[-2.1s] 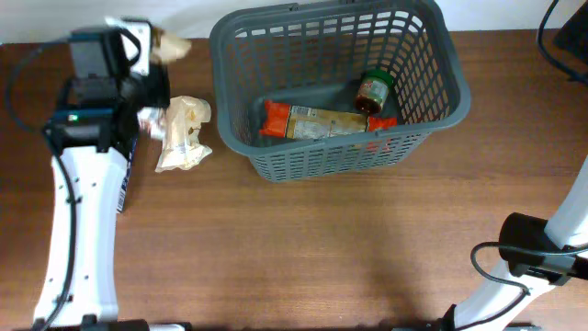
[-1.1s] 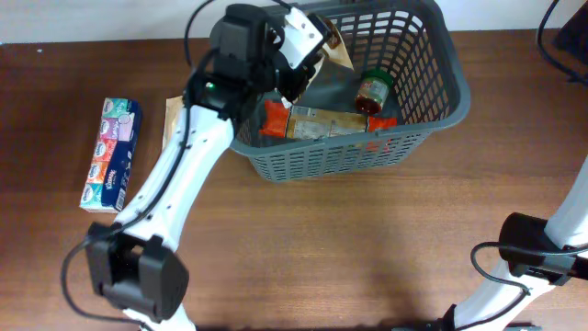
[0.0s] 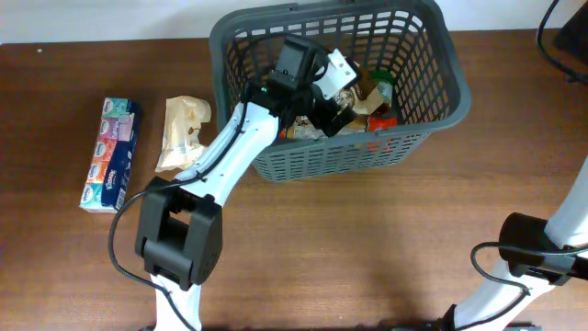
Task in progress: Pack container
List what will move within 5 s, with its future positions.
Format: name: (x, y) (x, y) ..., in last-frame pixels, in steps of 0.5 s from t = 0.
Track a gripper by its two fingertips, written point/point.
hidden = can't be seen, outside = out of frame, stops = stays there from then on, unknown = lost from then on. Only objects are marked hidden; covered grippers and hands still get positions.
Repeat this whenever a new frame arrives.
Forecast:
plain beige pouch: (184, 133) (184, 133) (184, 133) (184, 133) (184, 133) (185, 132) (187, 129) (200, 87) (220, 34) (280, 56) (338, 79)
robot's left gripper: (331, 79)/(357, 112) outside/(274, 1) (80, 63)/(138, 51) (137, 106)/(181, 97) (160, 128)/(200, 124) (169, 136)/(207, 133) (193, 130)/(193, 130) (165, 48)/(165, 48) outside (335, 43)/(335, 43) (337, 82)/(337, 82)

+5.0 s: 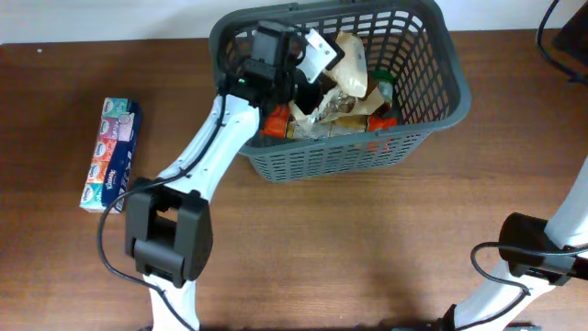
plain beige pouch: (336, 76) (360, 112) stops
multicolored tissue multipack: (110, 154) (110, 154) (110, 154) (110, 154) (110, 154) (110, 154) (111, 153) (116, 122) (166, 19) (349, 41) (341, 91)
robot's left gripper: (336, 80)/(336, 80) (328, 66)/(355, 97) outside/(255, 8) (70, 97)/(127, 90) (77, 143)/(127, 139) (88, 158)/(134, 155) (105, 171)/(146, 170) (117, 150)/(124, 149) outside (344, 48)/(348, 57) (322, 77)/(341, 115)

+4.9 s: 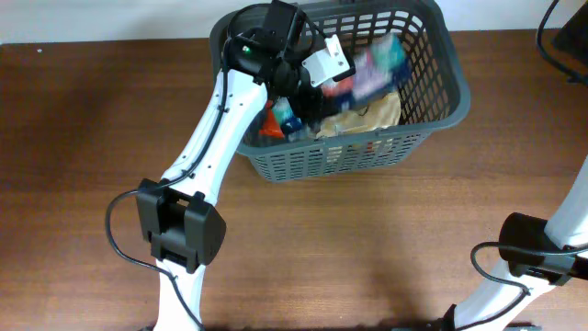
multicolored tissue multipack: (342, 87) (336, 106) (334, 114) stops
robot's left gripper: (324, 80)/(339, 111) (302, 19)/(335, 59) (121, 21)/(192, 36) (107, 46)/(178, 57) (107, 45)/(178, 57) (62, 30)/(154, 38) (13, 149)/(101, 131) (79, 199)/(138, 175) (128, 212)/(176, 196) (147, 220)/(191, 206) (153, 224)/(196, 211)

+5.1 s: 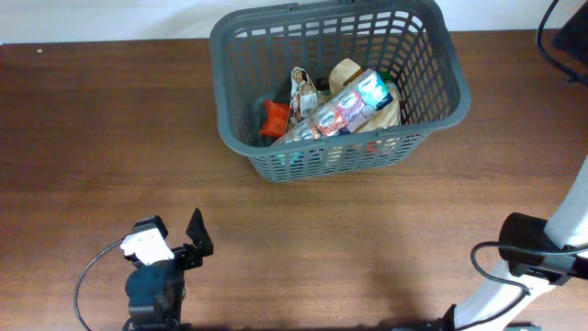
robot's right gripper: (578, 37)/outside (578, 37)/outside (578, 37)/outside (578, 37)/outside outside outside (565, 87)/outside (489, 152)/(543, 171) (447, 185)/(498, 192) (438, 194)/(486, 200) (428, 197)/(474, 200)

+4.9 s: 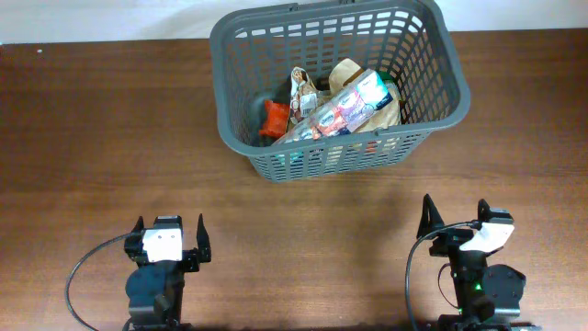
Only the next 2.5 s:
robot's right gripper: (430, 197)/(476, 201) (415, 203)/(463, 198) stops

